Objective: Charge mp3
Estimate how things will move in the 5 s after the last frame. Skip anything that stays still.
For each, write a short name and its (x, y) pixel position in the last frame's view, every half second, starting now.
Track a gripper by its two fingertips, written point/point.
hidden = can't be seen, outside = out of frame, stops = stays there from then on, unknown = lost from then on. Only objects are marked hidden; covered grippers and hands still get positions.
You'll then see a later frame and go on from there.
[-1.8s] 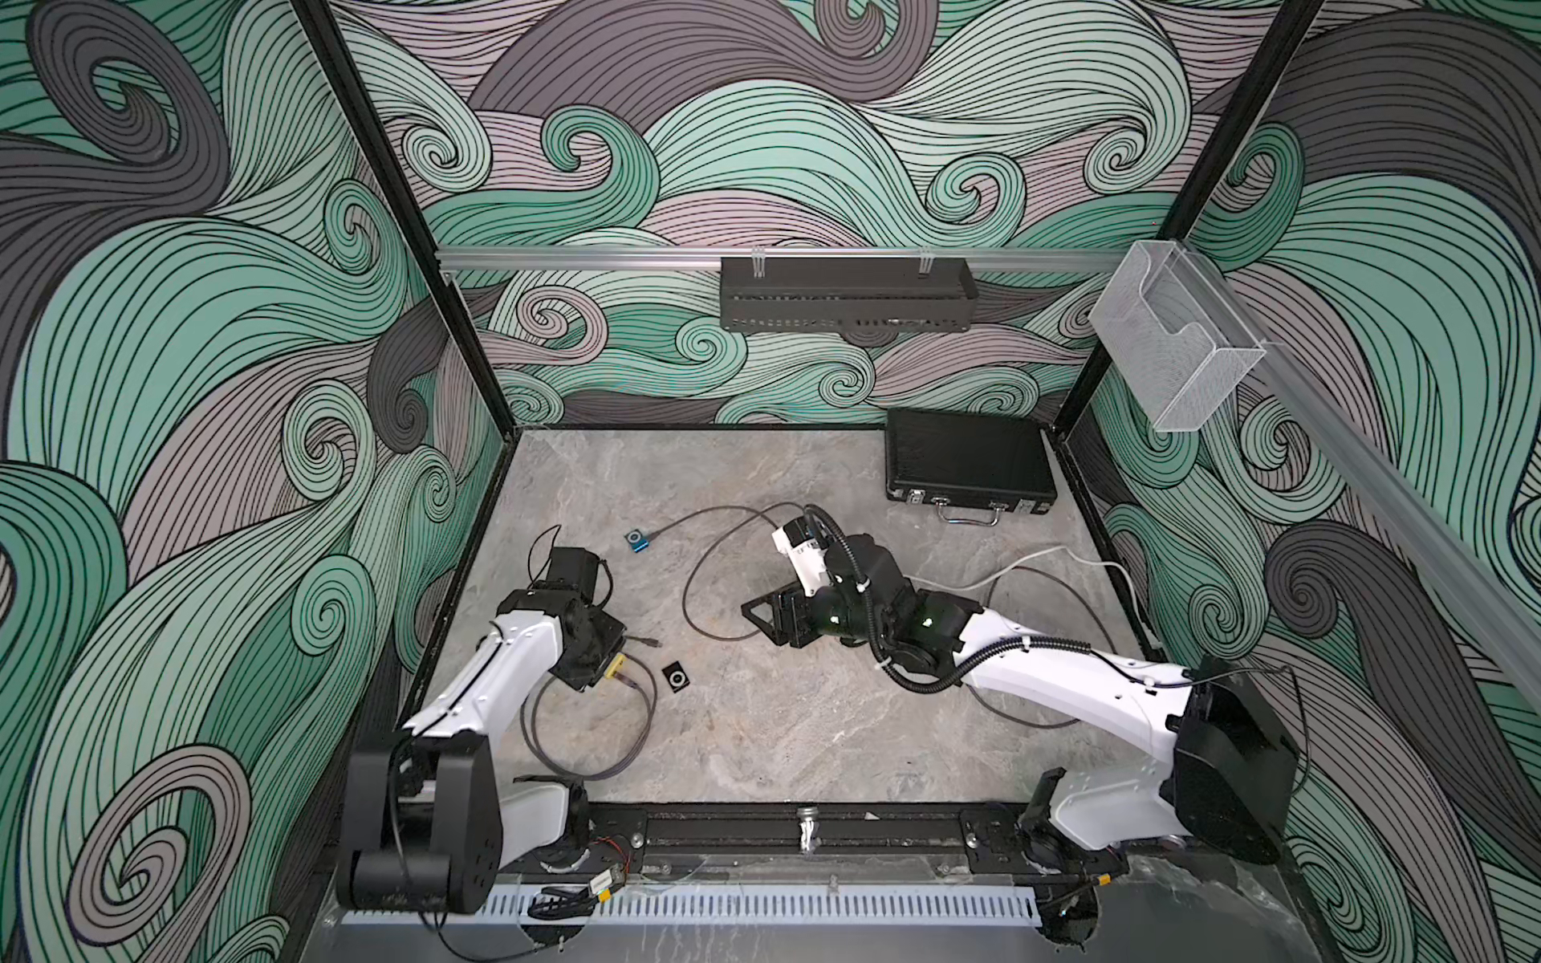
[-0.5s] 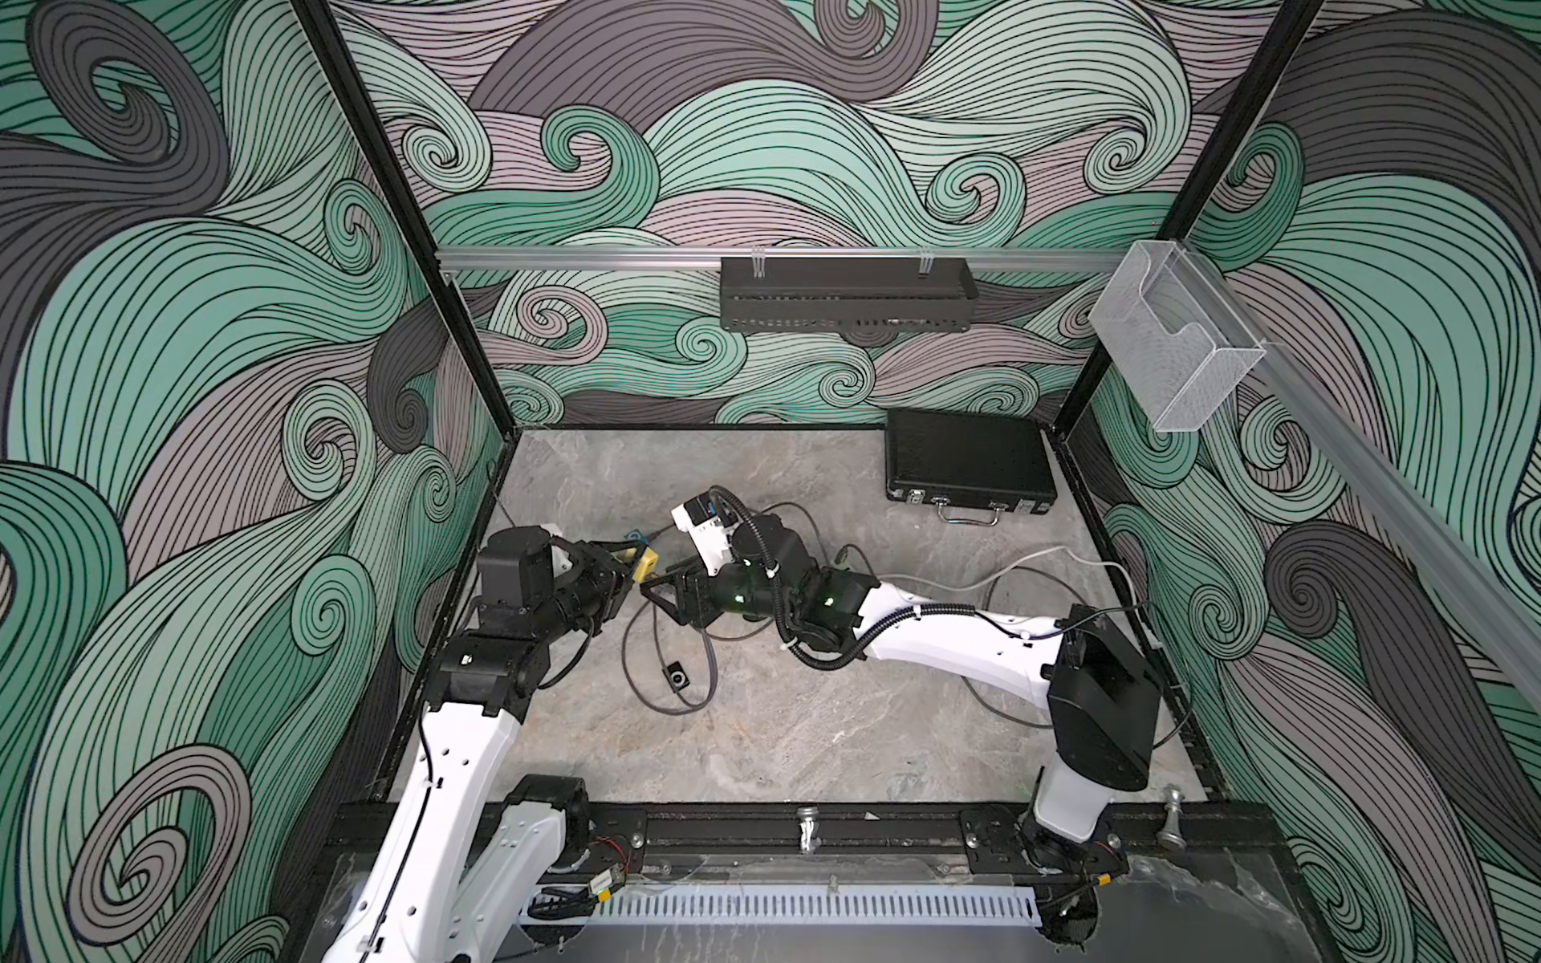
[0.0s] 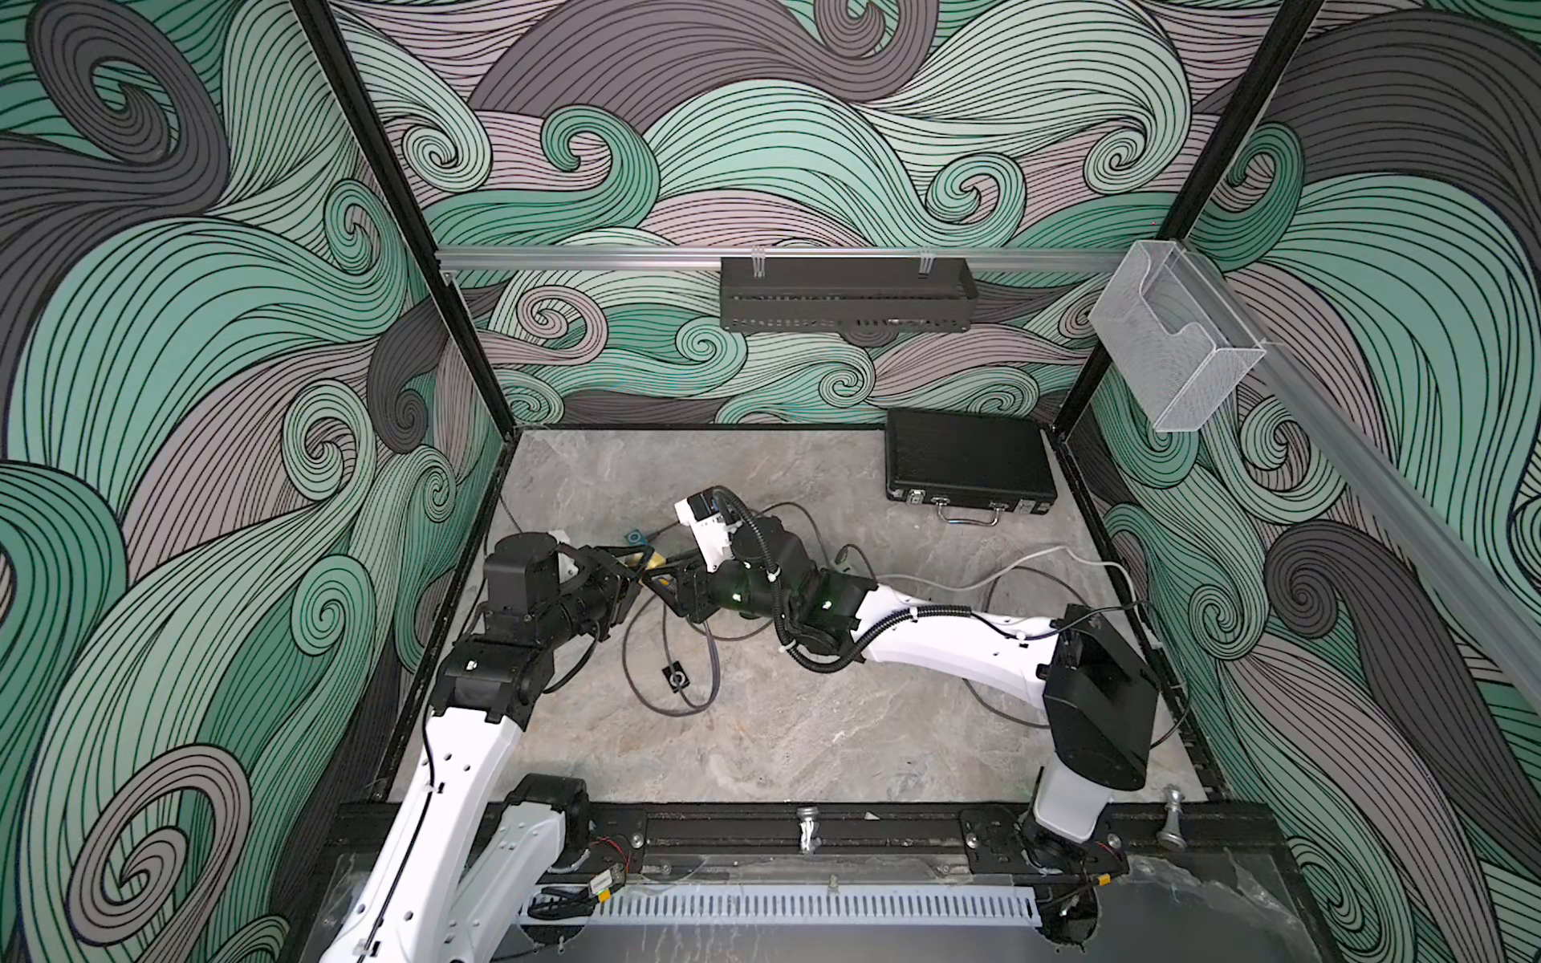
yellow charger plug: (655, 563) (672, 568) (737, 531) (783, 542) (809, 567) (810, 566) (821, 568) (876, 583) (920, 595) hidden hidden
grey charging cable: (672, 655) (679, 655) (734, 639) (770, 650) (794, 667) (797, 667) (799, 667) (794, 667) (789, 668) (786, 674) (784, 679)
robot's left gripper: (646, 572)/(651, 554) (659, 575)/(665, 555) (628, 597)/(643, 578) (657, 652)/(675, 639) (671, 644)/(688, 635) (698, 636)/(714, 631) (698, 647)/(698, 647) (575, 644)/(575, 644) (566, 631)/(566, 630) (615, 613)/(616, 613) (635, 615)/(644, 609)
robot's right gripper: (644, 576)/(664, 564) (655, 575)/(666, 569) (745, 519)/(758, 514) (779, 558)/(792, 554) (806, 577)/(819, 574) (804, 575)/(817, 573) (817, 578)/(831, 576) (876, 582)/(891, 583) (888, 613)/(902, 614) (837, 620)/(850, 619) (840, 622)/(854, 619)

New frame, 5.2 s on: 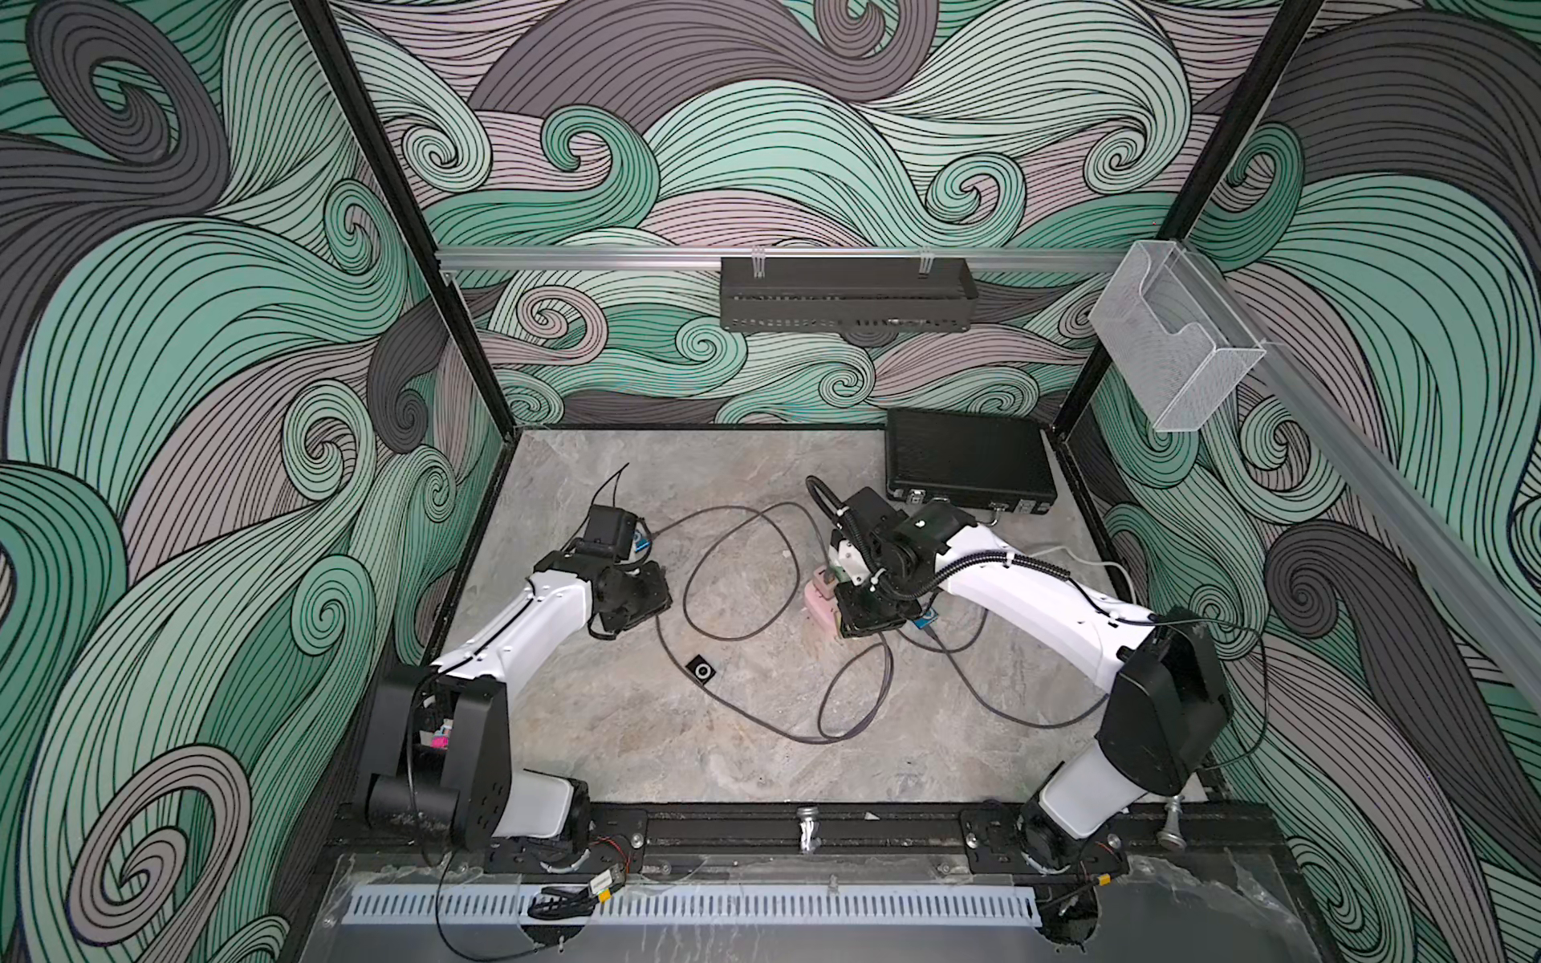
robot's left gripper: (654, 611)/(671, 602) (769, 611)/(781, 610) (791, 631)/(798, 630) (791, 628)/(798, 627) (789, 621)/(796, 621) stops
robot's right gripper: (846, 633)/(859, 629) (838, 633)/(851, 629) (839, 618)/(852, 614) (843, 615)/(856, 609) (841, 595)/(853, 587) (843, 608)/(854, 600) stops

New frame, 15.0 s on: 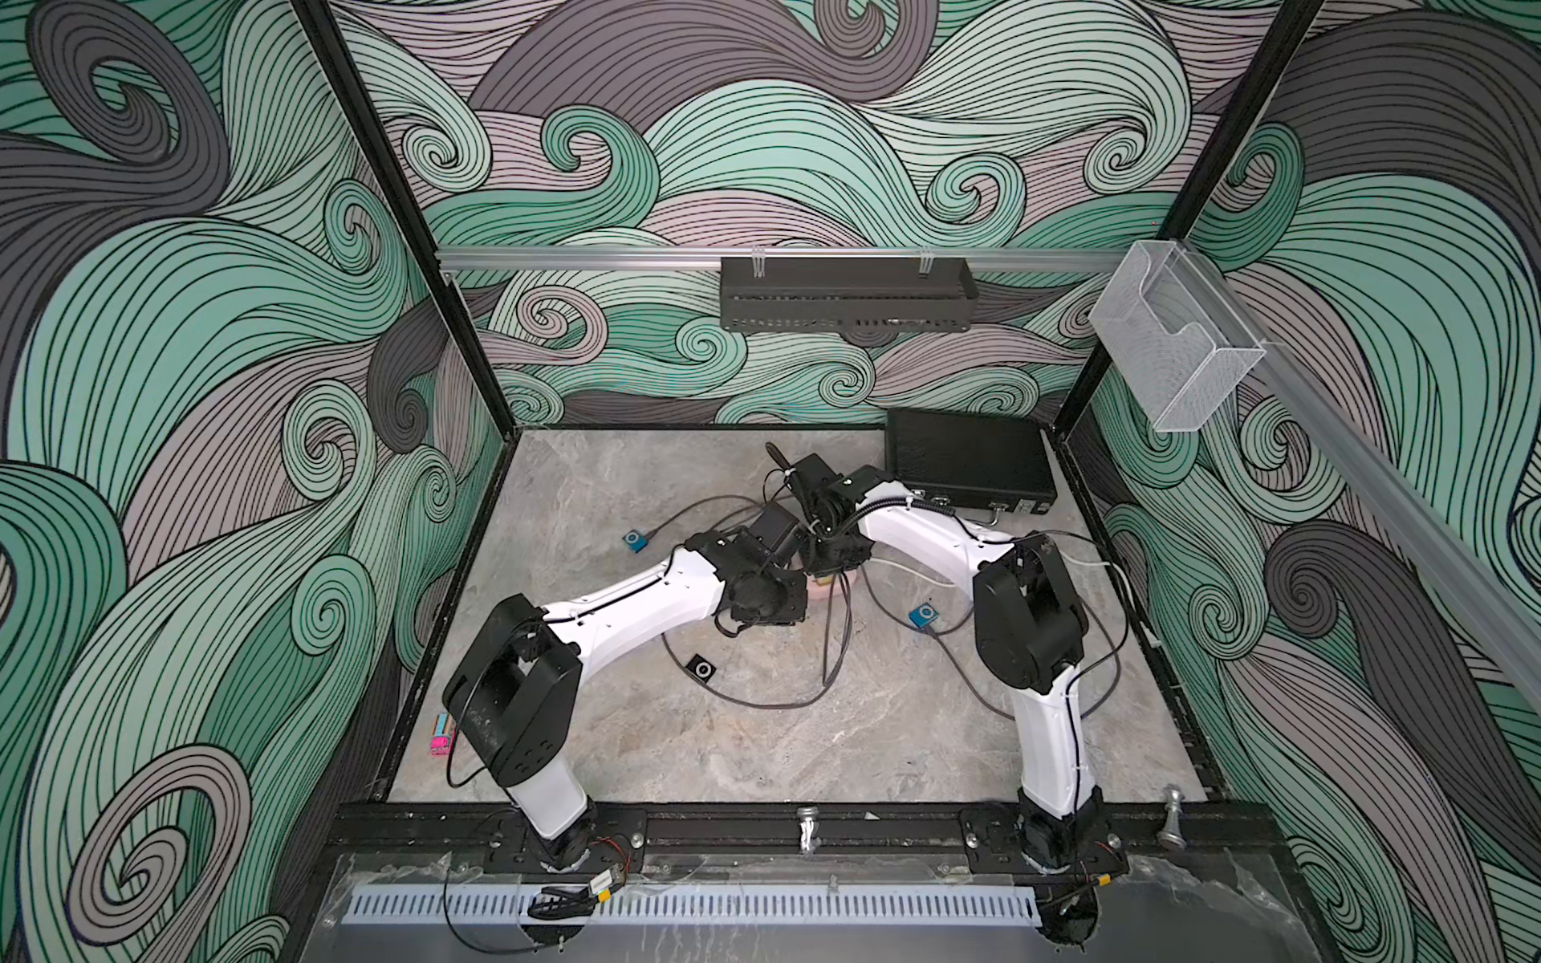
grey charging cable: (766, 655) (765, 654) (761, 650) (761, 650) (760, 650) (759, 650) (765, 654) (773, 659) (788, 662) (801, 673) (809, 672)
robot's left gripper: (787, 614)/(797, 614) (775, 604)/(788, 605) (681, 579)/(695, 576) (645, 593)/(658, 591) (661, 592)/(672, 592) (649, 592)/(649, 592) (655, 600)/(656, 600) (670, 613)/(670, 612) (668, 574)/(688, 567) (700, 597)/(718, 599) (717, 628)/(729, 631)
robot's right gripper: (819, 571)/(833, 567) (803, 559)/(833, 551) (826, 541)/(867, 529) (772, 555)/(808, 545) (753, 560)/(785, 550) (773, 579)/(804, 572) (694, 603)/(722, 583) (667, 630)/(677, 620) (709, 647)/(710, 646) (742, 681)/(742, 680) (747, 668)/(747, 667)

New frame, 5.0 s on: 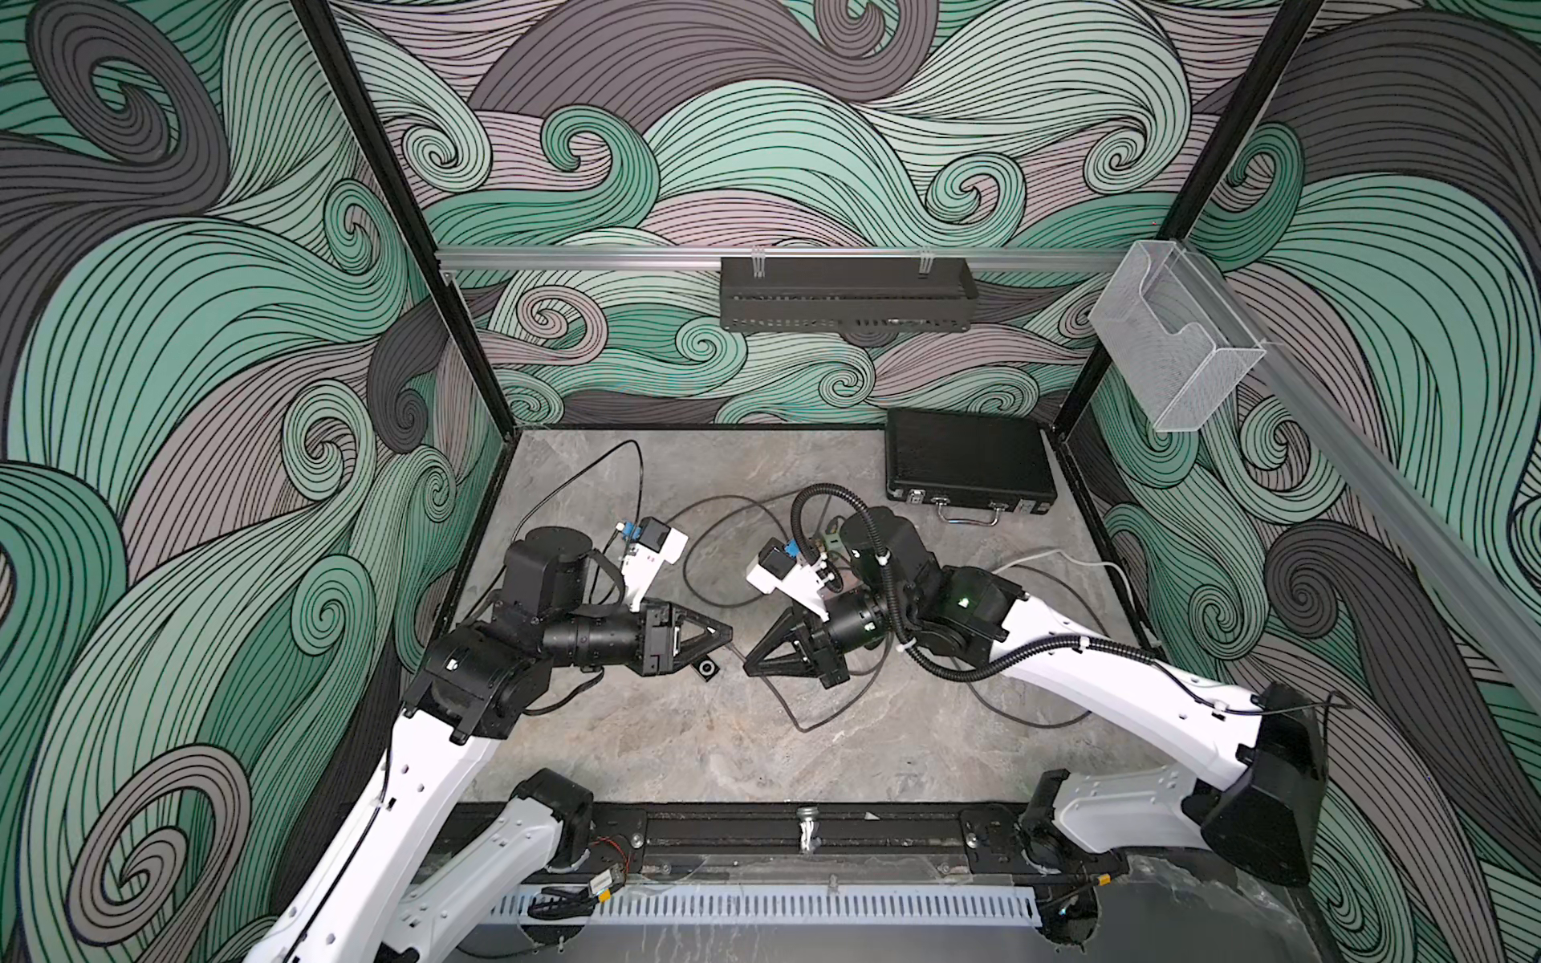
grey charging cable: (809, 672) (809, 663) (800, 634) (791, 618) (801, 618) (812, 619) (822, 619) (857, 616) stops
robot's left gripper: (719, 630)/(730, 633) (727, 637)/(727, 637) (722, 566)/(722, 566) (728, 557)/(728, 557) (743, 559)/(743, 559) (758, 562)/(759, 562) (757, 567)/(770, 558) (672, 641)/(698, 634) (682, 671)/(685, 670) (695, 694)/(697, 694) (711, 649)/(717, 647)
robot's right gripper: (747, 668)/(747, 667) (747, 669)/(747, 668) (796, 597)/(809, 581) (733, 602)/(747, 593) (754, 559)/(762, 556) (764, 537)/(765, 539) (790, 535)/(790, 536) (874, 555)/(875, 556) (845, 565)/(847, 565) (848, 564)/(849, 565) (866, 562)/(868, 563)

